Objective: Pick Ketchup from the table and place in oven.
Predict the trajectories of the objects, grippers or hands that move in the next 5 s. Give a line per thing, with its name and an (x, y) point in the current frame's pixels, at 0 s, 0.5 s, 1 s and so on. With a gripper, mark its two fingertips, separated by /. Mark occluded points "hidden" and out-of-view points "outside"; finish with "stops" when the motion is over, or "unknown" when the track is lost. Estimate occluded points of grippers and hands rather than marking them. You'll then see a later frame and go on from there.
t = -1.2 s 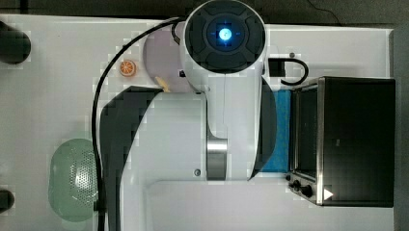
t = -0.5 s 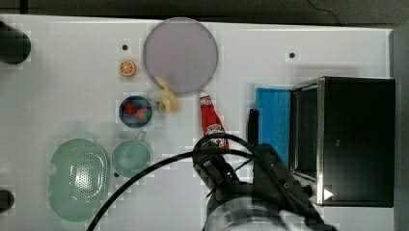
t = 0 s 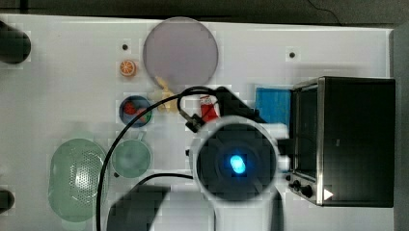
red ketchup bottle: (213, 126) (213, 126) (213, 126) (213, 126) (215, 115) (221, 112) (236, 106) (265, 99) (283, 109) (290, 126) (310, 132)
gripper: (234, 157)/(202, 130) (233, 147)/(201, 138) (230, 126)/(200, 129) (230, 139)/(205, 143) (221, 136)/(198, 141) (225, 131)/(206, 135) (233, 135)/(213, 139) (267, 127)/(243, 129) (266, 134)/(247, 135) (283, 146)/(267, 148) (304, 151)/(289, 151)

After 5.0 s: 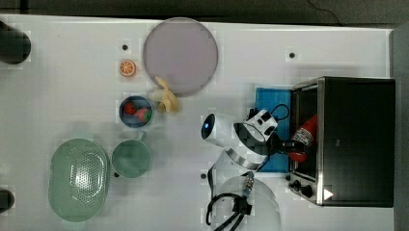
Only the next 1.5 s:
gripper: (303, 151)/(288, 151) (310, 146)/(292, 145) (312, 141)/(290, 137) (280, 128)/(256, 117)

